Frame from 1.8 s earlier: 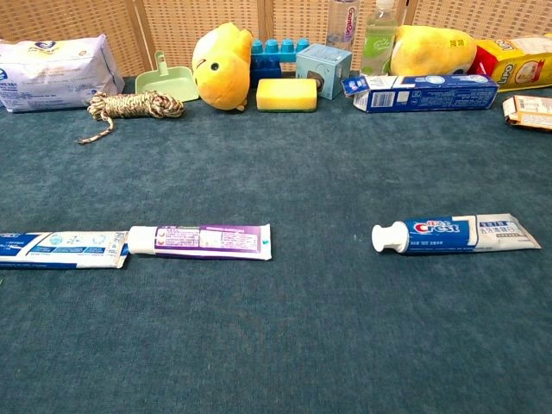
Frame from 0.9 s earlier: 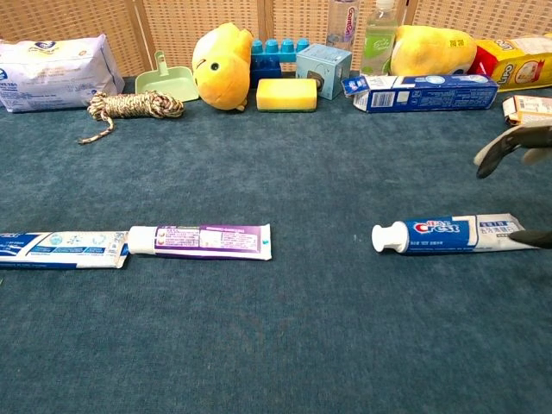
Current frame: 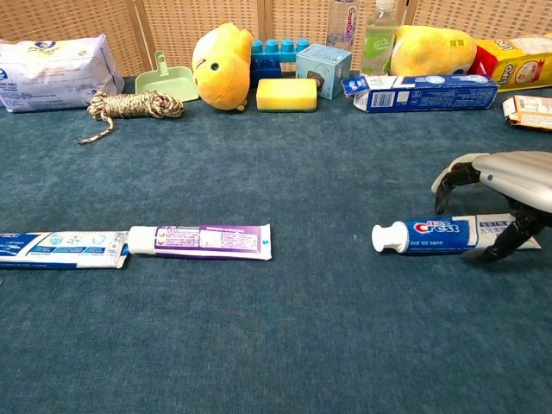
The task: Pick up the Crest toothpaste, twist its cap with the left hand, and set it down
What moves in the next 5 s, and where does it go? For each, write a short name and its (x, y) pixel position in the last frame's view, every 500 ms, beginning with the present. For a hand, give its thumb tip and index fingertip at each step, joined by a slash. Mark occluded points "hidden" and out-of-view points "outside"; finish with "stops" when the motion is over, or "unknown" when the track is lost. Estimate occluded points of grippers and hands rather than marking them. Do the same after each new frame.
blue and white Crest toothpaste tube: (455, 235) (455, 237) (458, 208) (466, 190) (466, 190) (448, 198) (428, 197) (411, 195) (394, 205) (377, 216) (374, 224)
left robot hand: outside outside outside outside (0, 121)/(22, 45) (33, 140)/(75, 67) (89, 160)/(142, 91) (148, 171)/(197, 109) (216, 185)/(259, 135) (251, 192)/(286, 153) (261, 190)/(288, 160)
right robot hand: (465, 256)/(439, 212) (454, 254)/(436, 217) (447, 218)/(441, 183) (449, 198)/(449, 163) (445, 197)/(447, 163) (428, 201)/(430, 168) (407, 198)/(406, 167) (388, 197)/(385, 166) (369, 206)/(369, 171) (352, 216)/(354, 176) (348, 223)/(351, 181)

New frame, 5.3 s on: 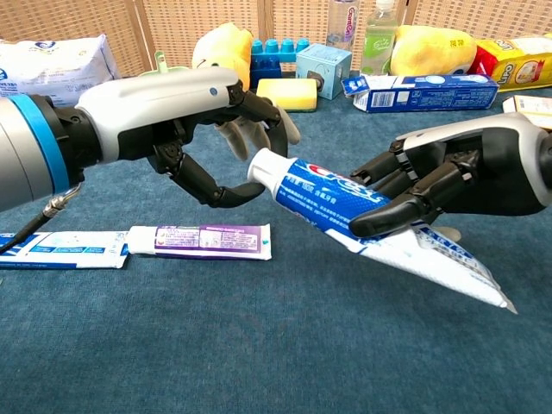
blue and white Crest toothpaste tube: (376, 229) (374, 229) (390, 237) (390, 235) (376, 231) (357, 234) (359, 241) (356, 248) (354, 249) (357, 236) (363, 218)
left robot hand: (262, 186)/(280, 160) (258, 194)/(273, 164) (237, 186)/(244, 175) (219, 188)/(241, 166) (215, 196)/(260, 150) (246, 202)/(282, 170) (242, 199)/(264, 173) (236, 200)/(254, 177) (231, 203)/(247, 184) (227, 198)/(243, 185) (227, 187)/(242, 182)
right robot hand: (352, 227)/(353, 184) (352, 229)/(354, 188) (367, 240)/(369, 194) (367, 239)/(370, 193) (351, 235)/(356, 188) (332, 240)/(338, 189) (338, 248)/(342, 195) (339, 256)/(342, 202) (340, 259)/(341, 205) (344, 246)/(346, 197) (346, 225)/(351, 184)

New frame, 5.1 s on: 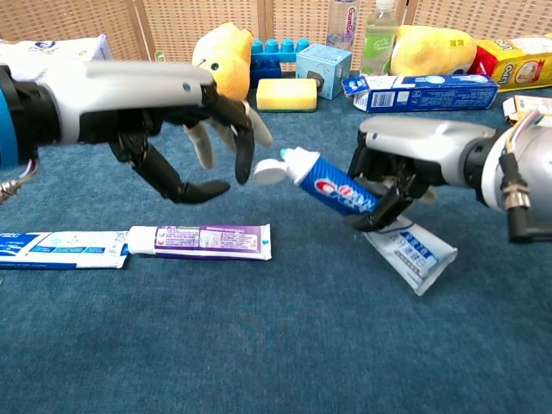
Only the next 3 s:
blue and white Crest toothpaste tube: (364, 214) (418, 172) (465, 181) (472, 197) (471, 178) stops
left robot hand: (227, 185)/(242, 181) (121, 109)/(152, 91) (18, 73)/(53, 50) outside outside outside outside
right robot hand: (347, 221)/(352, 181) (398, 177)/(406, 140) (455, 175)/(456, 144) (484, 181)/(476, 154) (492, 170)/(483, 141) outside outside

